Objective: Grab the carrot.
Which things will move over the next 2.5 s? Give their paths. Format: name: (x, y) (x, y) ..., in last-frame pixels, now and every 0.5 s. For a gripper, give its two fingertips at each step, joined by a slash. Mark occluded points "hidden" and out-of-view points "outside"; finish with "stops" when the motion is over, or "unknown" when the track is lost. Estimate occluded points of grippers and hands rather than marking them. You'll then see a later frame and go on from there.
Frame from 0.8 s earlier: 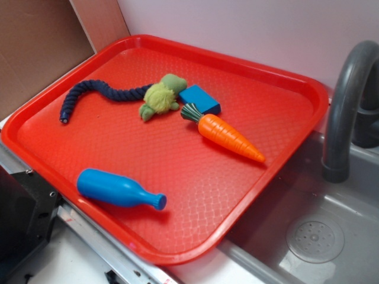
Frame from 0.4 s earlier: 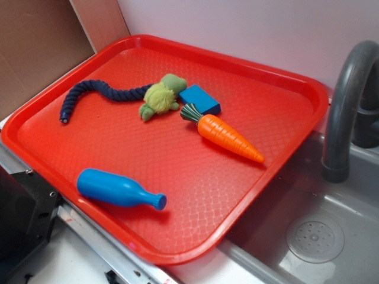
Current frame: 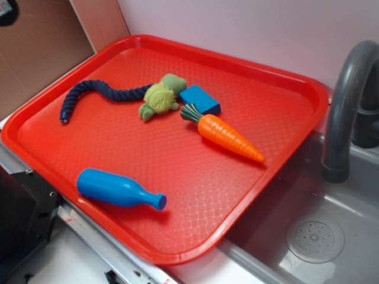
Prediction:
orange toy carrot: (224, 134) (224, 134) (224, 134) (224, 134) (227, 133) (239, 126)
robot's right gripper: outside/(20, 13) (117, 7)/(108, 37) (190, 50)/(157, 83) (224, 96)/(181, 123) (246, 129)/(212, 154) (250, 136)/(224, 155)

